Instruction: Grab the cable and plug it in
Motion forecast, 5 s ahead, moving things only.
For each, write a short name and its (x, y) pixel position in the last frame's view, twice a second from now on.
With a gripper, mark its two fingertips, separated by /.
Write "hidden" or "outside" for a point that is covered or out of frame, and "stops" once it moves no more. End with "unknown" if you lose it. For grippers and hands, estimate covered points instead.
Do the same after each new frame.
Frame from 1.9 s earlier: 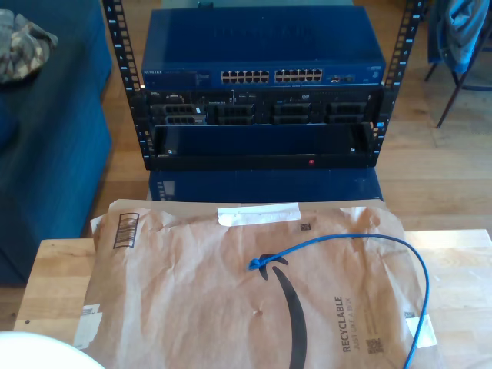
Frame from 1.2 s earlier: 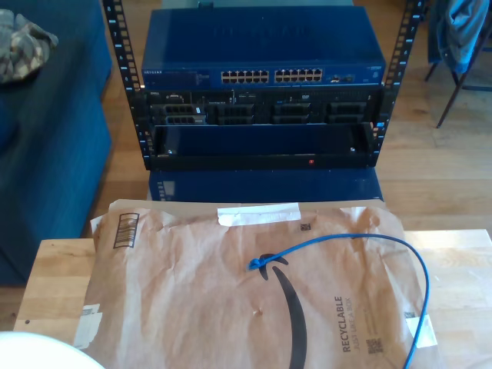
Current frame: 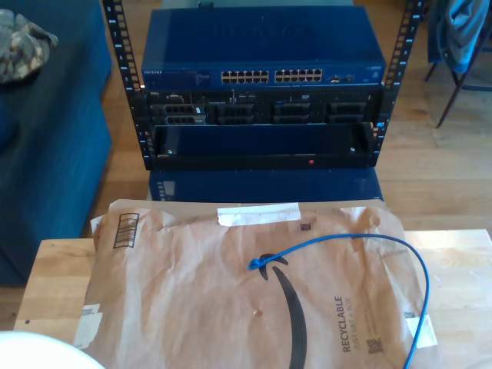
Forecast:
blue ethernet cable: (381, 237) (381, 237) (381, 237) (381, 237) (381, 237) (381, 237) (381, 237) (381, 237) (386, 239) (391, 242) (423, 246)
robot's left gripper: outside outside outside outside (12, 352)/(32, 304) (67, 332)/(81, 289) (75, 331)/(87, 289) (75, 333)/(87, 290) (75, 333)/(87, 290) (75, 330)/(88, 288) (120, 294)/(127, 252)
robot's right gripper: outside outside outside outside (404, 228)/(423, 276) (293, 229)/(309, 271) (268, 235)/(281, 272) (271, 252)/(282, 282) (271, 256)/(278, 276) (267, 257)/(269, 262) (325, 223)/(326, 229)

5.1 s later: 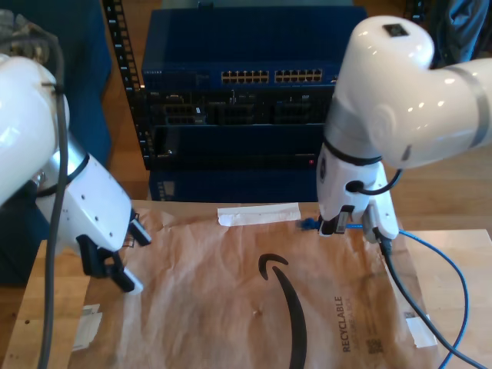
blue ethernet cable: (430, 247) (381, 250) (374, 236) (373, 218) (375, 217) (377, 220) (376, 221) (376, 221) (376, 221) (374, 221) (374, 217)
robot's left gripper: (133, 286)/(141, 243) (198, 222)/(208, 175) (230, 197)/(240, 148) (256, 156)/(265, 104) (268, 153)/(277, 104) (271, 149)/(278, 113) (271, 140)/(275, 116) (274, 129)/(277, 110) (275, 129)/(277, 115) (276, 129)/(276, 123) (259, 118)/(260, 113)
robot's right gripper: (328, 223)/(329, 229) (304, 194)/(303, 200) (298, 163)/(297, 169) (304, 123)/(302, 130) (304, 127)/(303, 133) (304, 133)/(302, 139) (303, 135)/(301, 141) (303, 135)/(301, 141) (303, 135)/(301, 141) (303, 135)/(302, 140) (316, 110)/(310, 163)

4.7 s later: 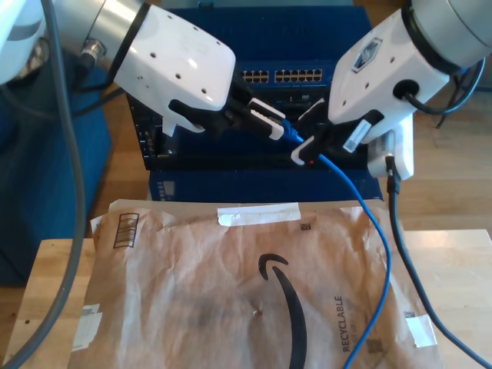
blue ethernet cable: (374, 221) (374, 214) (375, 208) (389, 198) (402, 188) (403, 196) (403, 204) (403, 208) (426, 200) (464, 185) (453, 194)
robot's left gripper: (274, 128)/(275, 122) (249, 100)/(249, 96) (250, 105)/(251, 104) (240, 74)/(243, 74) (226, 57)/(231, 58) (223, 54)/(228, 55) (222, 59)/(228, 61) (219, 57)/(226, 58) (222, 58)/(228, 59) (210, 57)/(231, 62) (193, 64)/(216, 73)
robot's right gripper: (307, 129)/(303, 149) (313, 107)/(311, 163) (338, 20)/(328, 94) outside/(309, 84) (306, 0)/(305, 97) (269, 9)/(271, 93) (261, 25)/(262, 89) (253, 42)/(254, 83) (251, 49)/(252, 76) (247, 57)/(247, 69) (274, 51)/(274, 60)

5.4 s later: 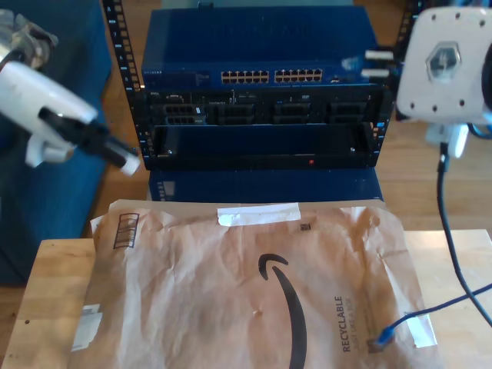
blue ethernet cable: (480, 223) (484, 249) (484, 255) (484, 257) (484, 260) (479, 261) (471, 259) (463, 258) (460, 253) (458, 248) (456, 250)
robot's left gripper: (131, 161)/(132, 153) outside outside outside outside outside outside outside outside stops
robot's right gripper: (376, 67)/(374, 75) (428, 102)/(425, 109) (438, 116)/(436, 123) (432, 126)/(430, 133) (430, 128)/(428, 135) (427, 137)/(425, 144) (426, 143)/(424, 150) (388, 137)/(386, 143) (373, 157)/(372, 163) (368, 133)/(367, 139) (376, 137)/(375, 143)

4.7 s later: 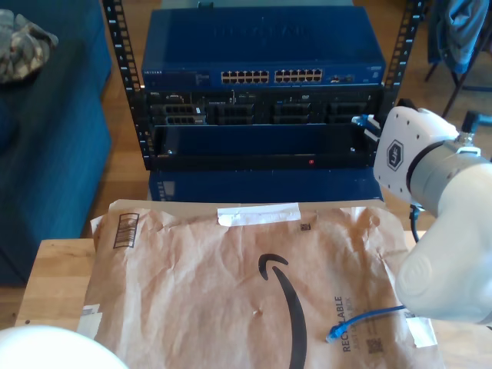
blue ethernet cable: (457, 246) (455, 253) (454, 247) (454, 224) (426, 194) (415, 181) (415, 184) (414, 183) stops
robot's right gripper: (377, 125)/(376, 131) (367, 158)/(366, 164) (349, 154)/(349, 160) (343, 128)/(342, 133) (323, 121)/(322, 125) (327, 105)/(326, 109) (316, 101)/(316, 105) (324, 92)/(324, 95) (325, 87)/(324, 91) stops

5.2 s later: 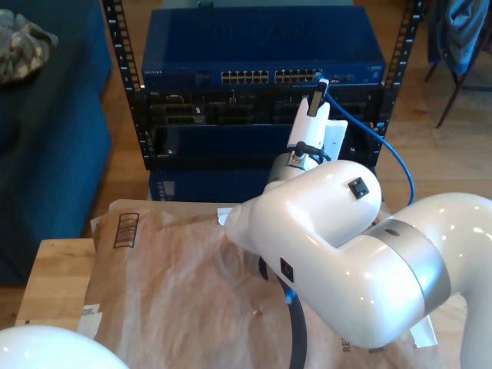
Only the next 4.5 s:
blue ethernet cable: (411, 181) (411, 181) (410, 181) (408, 180) (409, 180) (408, 180) (408, 180) (410, 182) (400, 185) (371, 191)
robot's right gripper: (322, 87)/(321, 91) (322, 87)/(321, 90) (323, 86)/(322, 89) (318, 81)/(318, 85) (319, 83)/(319, 87) (318, 82)/(318, 86) (320, 81)/(320, 85) (323, 72)/(320, 90) (327, 83)/(323, 112) (361, 91)/(359, 136)

